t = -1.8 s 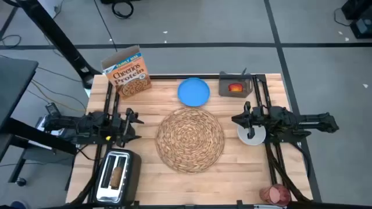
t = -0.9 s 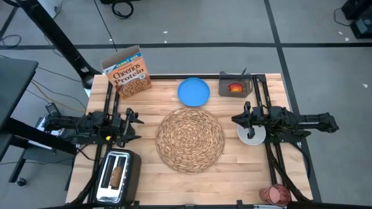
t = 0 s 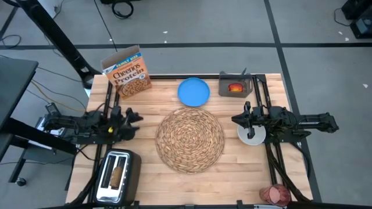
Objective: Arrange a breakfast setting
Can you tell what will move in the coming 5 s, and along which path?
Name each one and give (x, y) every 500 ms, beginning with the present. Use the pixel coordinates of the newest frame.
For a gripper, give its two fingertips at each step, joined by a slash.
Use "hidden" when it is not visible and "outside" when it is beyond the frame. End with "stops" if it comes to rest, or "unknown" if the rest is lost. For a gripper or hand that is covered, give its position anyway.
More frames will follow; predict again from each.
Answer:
blue plate: (194, 92) (194, 92) (194, 92) (194, 92) (194, 92) (194, 92) (192, 88) (192, 91) (190, 129) (185, 151) (181, 151)
robot's left gripper: (145, 119)/(140, 128) (141, 103)/(140, 105) (160, 97)/(168, 102) (182, 103)/(187, 112) (182, 98)/(183, 105) (180, 98)/(178, 104) (182, 99)/(182, 100) (184, 102)/(184, 103) (178, 152)/(178, 152) (170, 167)/(169, 168) (166, 162)/(166, 163)
robot's right gripper: (231, 119)/(231, 118) (231, 119)/(231, 117) (231, 119)/(231, 117) (231, 119)/(231, 117) (233, 116)/(233, 114) (235, 110)/(235, 108) (236, 108)/(236, 107) (241, 100)/(241, 99) (235, 100)/(235, 99) (228, 110)/(228, 108) (222, 132)/(222, 130)

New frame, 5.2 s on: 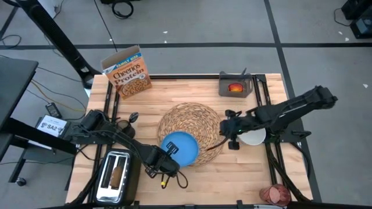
white bowl: (252, 132) (252, 132) (252, 132) (252, 132) (252, 132) (252, 132) (238, 126) (211, 118) (203, 117) stops
robot's left gripper: (167, 160)/(166, 161) (167, 159)/(166, 162) (158, 152)/(154, 159) (168, 133)/(168, 141) (190, 117)/(192, 125) (185, 109)/(186, 118) (168, 113)/(167, 123) (165, 120)/(164, 130) (164, 114)/(164, 123) (164, 101)/(166, 111) (164, 86)/(166, 96)
robot's right gripper: (219, 135)/(219, 133) (212, 141)/(212, 139) (210, 139)/(210, 138) (215, 137)/(215, 136) (244, 139)/(245, 137) (241, 143)/(245, 137) (238, 139)/(239, 139) (210, 131)/(210, 131) (210, 130)/(210, 129) (212, 120)/(212, 114) (230, 80)/(240, 81)

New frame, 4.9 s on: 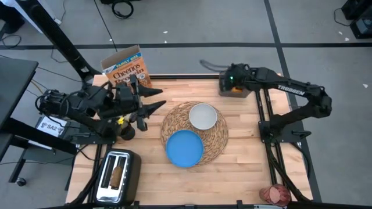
red apple: (235, 88) (235, 88) (232, 88) (226, 87) (225, 89) (224, 90) (223, 90) (223, 90) (223, 90) (225, 88) (230, 80)
robot's left gripper: (164, 90)/(166, 100) (164, 78)/(167, 87) (162, 70)/(166, 78) (157, 64)/(162, 72) (154, 62)/(159, 69) (153, 59)/(159, 66) (153, 59)/(159, 66) (153, 59)/(159, 65) (153, 59)/(158, 65) (150, 59)/(155, 65) (151, 59)/(155, 65)
robot's right gripper: (227, 83)/(236, 81) (237, 79)/(244, 84) (234, 82)/(239, 88) (231, 82)/(235, 88) (231, 85)/(233, 91) (229, 84)/(231, 90) (230, 84)/(233, 90) (227, 89)/(229, 93) (228, 88)/(229, 91) (231, 84)/(231, 85) (237, 72)/(237, 72)

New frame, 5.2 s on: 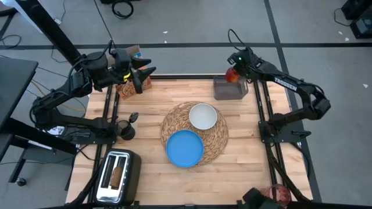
red apple: (233, 75) (210, 73) (183, 95) (176, 110) (175, 116) (178, 120) (181, 122) (182, 122) hidden hidden hidden
robot's left gripper: (152, 61)/(156, 68) (155, 71)/(158, 83) (141, 79)/(140, 92) (149, 95)/(146, 107) (155, 105)/(153, 118) (154, 107)/(152, 119) (154, 113)/(156, 124) (175, 119)/(176, 131) (189, 126)/(189, 135) (183, 122)/(183, 130) (185, 120)/(183, 128)
robot's right gripper: (235, 66)/(235, 67) (210, 64)/(210, 64) (181, 87)/(181, 87) (171, 106)/(171, 106) (170, 113)/(171, 112) (170, 114)/(171, 109) (183, 119)/(184, 111) (201, 134)/(201, 126) (212, 127)/(215, 119) (214, 127)/(217, 120) (215, 129)/(218, 121)

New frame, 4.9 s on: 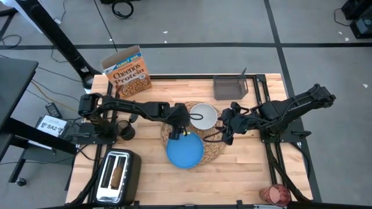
robot's left gripper: (187, 121)/(185, 129) (185, 116)/(184, 123) (182, 114)/(181, 120) (179, 114)/(178, 118) (178, 115)/(178, 116) (182, 107)/(182, 108) (184, 109)/(184, 109) (183, 110)/(183, 111) (183, 109)/(184, 109) (184, 109)/(184, 111) (181, 107)/(184, 112)
robot's right gripper: (215, 128)/(218, 120) (216, 130)/(218, 122) (215, 129)/(218, 121) (215, 129)/(218, 121) (215, 129)/(218, 121) (216, 130)/(219, 122) (218, 136)/(222, 129) (218, 136)/(222, 129) (218, 136)/(222, 129) stops

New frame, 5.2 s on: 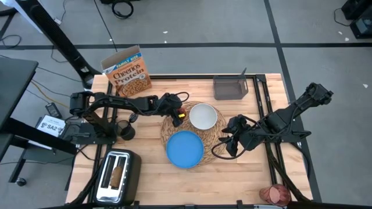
robot's left gripper: (181, 107)/(184, 112) (182, 107)/(184, 112) (166, 113)/(168, 118) (137, 126)/(145, 132) (137, 124)/(145, 130) (133, 113)/(141, 118) (132, 112)/(137, 117) (134, 115)/(136, 117) (134, 116)/(136, 118) (133, 116)/(134, 116) (128, 118)/(131, 121)
robot's right gripper: (218, 139)/(222, 132) (218, 139)/(222, 132) (218, 138)/(222, 131) (216, 128)/(220, 120) (214, 116)/(218, 109) (213, 116)/(217, 109) (213, 119)/(217, 113) stops

